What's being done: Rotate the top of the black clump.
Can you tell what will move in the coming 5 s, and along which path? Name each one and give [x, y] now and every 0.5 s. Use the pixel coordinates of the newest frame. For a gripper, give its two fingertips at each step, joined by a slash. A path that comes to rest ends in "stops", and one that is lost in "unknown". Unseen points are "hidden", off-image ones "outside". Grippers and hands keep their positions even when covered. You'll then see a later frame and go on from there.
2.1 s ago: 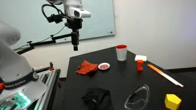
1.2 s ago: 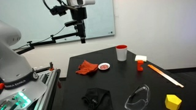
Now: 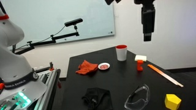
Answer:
gripper: [147, 41]/[146, 30] [169, 52]/[165, 40] outside outside outside/[195, 62] outside outside outside outside outside outside

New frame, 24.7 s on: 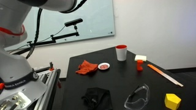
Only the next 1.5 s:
gripper: outside outside outside outside/[188, 5]

